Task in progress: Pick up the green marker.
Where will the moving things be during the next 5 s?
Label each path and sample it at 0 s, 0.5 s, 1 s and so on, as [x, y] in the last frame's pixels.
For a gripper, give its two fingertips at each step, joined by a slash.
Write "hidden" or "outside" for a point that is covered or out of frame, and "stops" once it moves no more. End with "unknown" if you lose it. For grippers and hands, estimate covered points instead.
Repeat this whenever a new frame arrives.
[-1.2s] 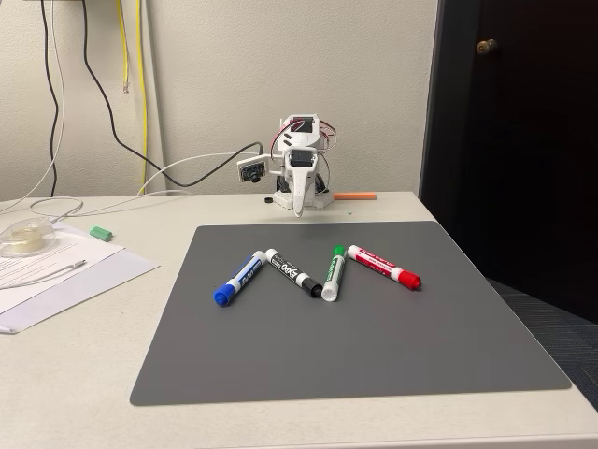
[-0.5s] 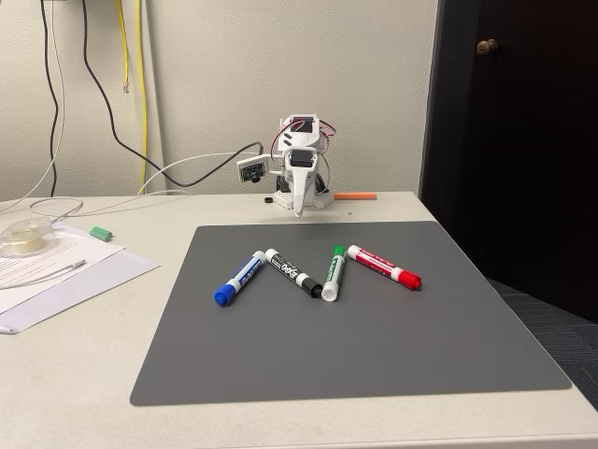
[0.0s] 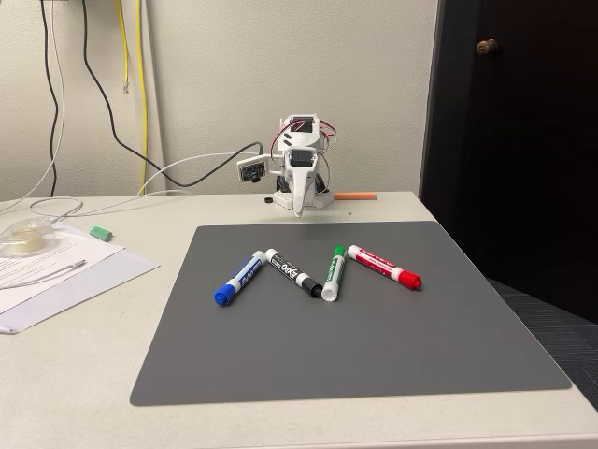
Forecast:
green marker: [335, 272] [335, 272] [335, 272] [335, 272] [335, 272] [335, 272] [335, 272] [335, 272] [335, 272] [333, 272] [324, 223]
blue marker: [240, 278] [240, 278] [240, 278] [240, 278] [240, 278] [240, 278] [240, 278] [240, 278] [240, 278] [230, 276] [203, 272]
black marker: [293, 273] [293, 273] [293, 273] [293, 273] [293, 273] [293, 273] [293, 273] [293, 273] [293, 273] [268, 272] [238, 269]
white robot gripper: [298, 214]/[298, 216] [298, 214]/[298, 216] [298, 213]/[298, 215] [298, 211]/[298, 213] [297, 207]/[299, 206] [302, 214]/[304, 212] [315, 239]/[318, 237] [321, 258]/[338, 256] [322, 271]/[350, 270] [324, 277]/[345, 276] [320, 228]/[333, 226]

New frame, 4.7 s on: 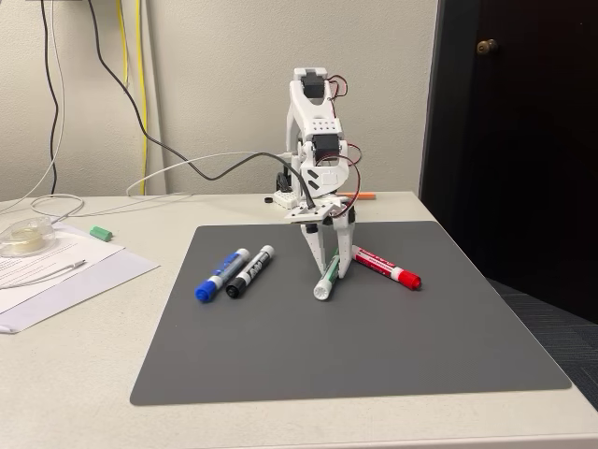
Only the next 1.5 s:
green marker: [332, 272] [318, 190] [306, 121] [299, 103]
blue marker: [222, 275] [190, 270] [152, 264] [111, 258]
black marker: [250, 271] [230, 268] stops
white robot gripper: [325, 277]/[341, 277] [316, 196]/[328, 191] [306, 128]/[312, 117] [301, 111]/[302, 97]

